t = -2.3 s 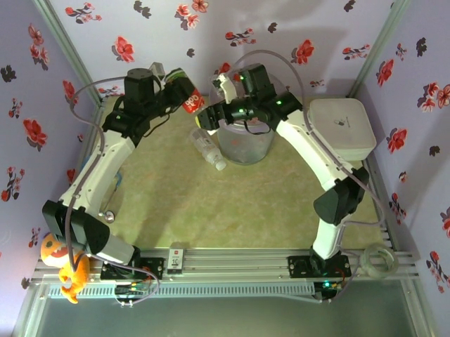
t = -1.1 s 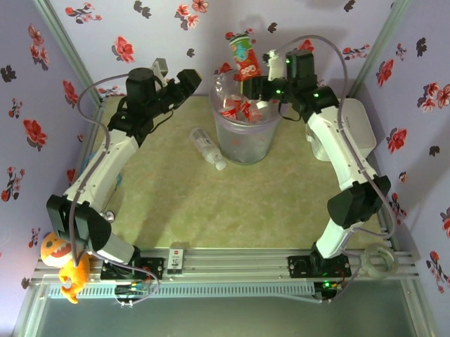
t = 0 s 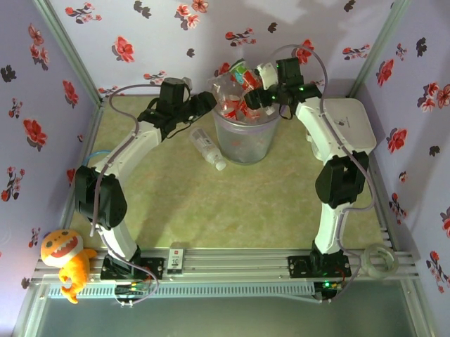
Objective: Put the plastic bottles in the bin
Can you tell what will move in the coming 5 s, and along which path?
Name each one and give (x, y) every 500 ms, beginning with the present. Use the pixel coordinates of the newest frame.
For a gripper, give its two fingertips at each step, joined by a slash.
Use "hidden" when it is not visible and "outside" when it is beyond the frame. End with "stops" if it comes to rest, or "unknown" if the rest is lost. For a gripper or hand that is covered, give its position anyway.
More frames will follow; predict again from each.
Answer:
bottle with red and green label: (250, 84) (251, 87) (252, 91) (254, 96) stops
clear bottle with white cap: (207, 147) (207, 147) (207, 147) (207, 147) (207, 147) (208, 147) (208, 148) (207, 151) (205, 155) (198, 149) (192, 142)
left gripper: (210, 93)/(214, 103) (210, 93)/(215, 103) (211, 93)/(216, 103) (213, 92)/(217, 102) (206, 96)/(211, 107) (196, 112)/(204, 123) (197, 124)/(204, 134) (197, 128)/(202, 138) (195, 132)/(199, 144) (189, 121)/(194, 134) (186, 109)/(191, 122)
right gripper: (247, 103)/(257, 92) (241, 94)/(248, 84) (237, 90)/(241, 79) (243, 92)/(246, 82) (247, 91)/(250, 81) (252, 98)/(255, 88) (255, 109)/(257, 99) (256, 110)/(258, 100) (257, 110)/(260, 100) (248, 120)/(250, 109) (212, 138)/(212, 129)

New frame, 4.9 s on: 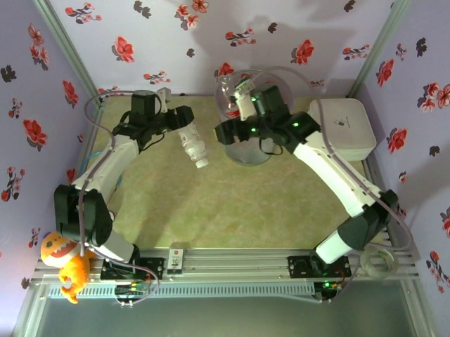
clear bottle with white cap: (192, 143) (194, 138) (205, 125) (222, 105) (253, 84) (273, 73) (267, 82) (268, 87) stops
left gripper: (186, 110)/(191, 123) (186, 106)/(191, 119) (183, 98)/(189, 109) (177, 88)/(184, 95) (193, 87)/(199, 94) (214, 91)/(218, 101) (218, 92)/(222, 103) stops
right gripper: (217, 138)/(216, 128) (194, 141)/(199, 130) (196, 134)/(203, 123) (214, 119)/(221, 109) (246, 99)/(253, 90) (266, 87)/(274, 78) (260, 94)/(268, 84) (261, 89)/(266, 80) (260, 75)/(261, 66) (257, 80)/(257, 71) (253, 78)/(254, 68)

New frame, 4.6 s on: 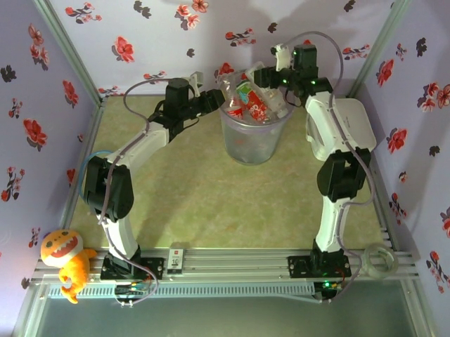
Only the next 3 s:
left gripper: (220, 90)/(224, 101) (221, 90)/(225, 101) (186, 106)/(196, 112) (150, 122)/(166, 123) (131, 136)/(153, 133) (121, 150)/(150, 145) (111, 163)/(147, 156)
right gripper: (256, 82)/(256, 72) (252, 77)/(253, 67) (273, 105)/(281, 101) (293, 134)/(308, 135) (301, 148)/(323, 152) (301, 153)/(331, 158) (300, 157)/(337, 164)

